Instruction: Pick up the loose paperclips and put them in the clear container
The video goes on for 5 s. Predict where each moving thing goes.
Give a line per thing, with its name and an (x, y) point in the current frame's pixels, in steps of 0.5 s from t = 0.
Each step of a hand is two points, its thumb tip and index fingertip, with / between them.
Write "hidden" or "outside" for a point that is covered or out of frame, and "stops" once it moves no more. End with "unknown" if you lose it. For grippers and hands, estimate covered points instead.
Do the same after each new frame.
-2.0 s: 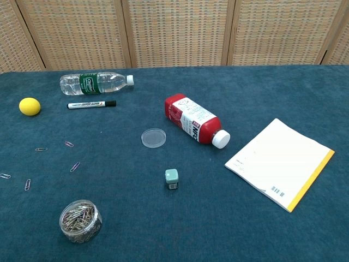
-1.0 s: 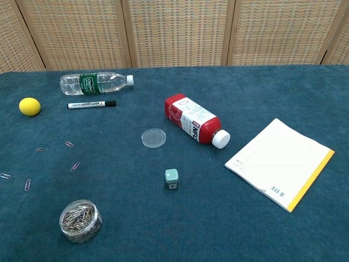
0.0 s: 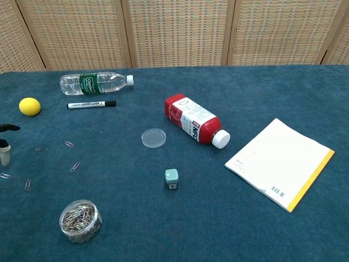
metal paperclip: (5, 176) (5, 176) (5, 176) (4, 178) (2, 172) (11, 162) (37, 174) (64, 201) (77, 217) (79, 220) (79, 220)
five-fingered robot hand: (0, 179)/(5, 165) (0, 181)/(4, 168) (0, 180)/(5, 173) (1, 179)/(4, 176) (1, 173)/(1, 170) (9, 162)/(10, 160) (34, 174)/(36, 172) (62, 201)/(64, 198) (66, 208)/(88, 184) (27, 179)/(47, 161) (17, 183)/(34, 169)

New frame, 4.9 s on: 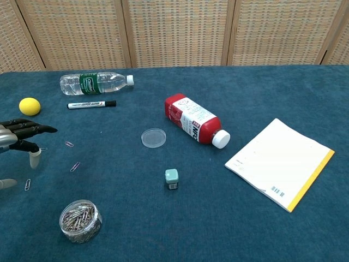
metal paperclip: (28, 185) (28, 185) (28, 185) (30, 184) (31, 184) (31, 184) (28, 185) (27, 185) (33, 180) (50, 192) (66, 207)
five-fingered robot hand: (16, 182)/(34, 168) (21, 186)/(37, 173) (22, 189)/(36, 178) (30, 188)/(43, 176) (28, 185)/(39, 177) (28, 186)/(36, 180) (29, 187)/(32, 183) (29, 186)/(30, 184) (35, 182)/(36, 179) (52, 194)/(53, 192) (66, 208)/(75, 201)

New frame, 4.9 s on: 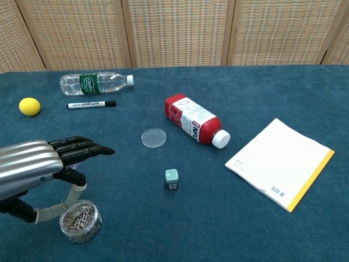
metal paperclip: (64, 205) (75, 217) stops
metal paperclip: hidden hidden (41, 149) (41, 149) (41, 149) (41, 149) (43, 150) (41, 150) (40, 150) (47, 148) (54, 158)
five-fingered robot hand: (66, 206)/(69, 204) (64, 213)/(99, 188) (43, 143)/(58, 132) (26, 136)/(34, 130) (33, 143)/(38, 139) (38, 149)/(43, 145) (41, 151)/(45, 148) (41, 152)/(44, 150) (40, 152)/(42, 150) (48, 149)/(49, 147) (55, 159)/(55, 157)

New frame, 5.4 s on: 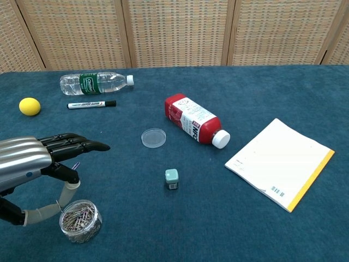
metal paperclip: (58, 205) (65, 210) (74, 217) stops
metal paperclip: hidden (69, 144) (69, 144) (69, 144) (69, 144) (70, 144) (71, 144) (71, 144) (71, 143) (72, 146) (64, 186)
five-fingered robot hand: (59, 207)/(61, 205) (66, 213)/(68, 209) (61, 205)/(76, 187) (62, 161)/(72, 148) (65, 134)/(68, 128) (68, 141)/(70, 137) (70, 145)/(72, 141) (71, 146)/(73, 144) (72, 145)/(73, 142) (73, 148)/(75, 146) (65, 188)/(68, 186)

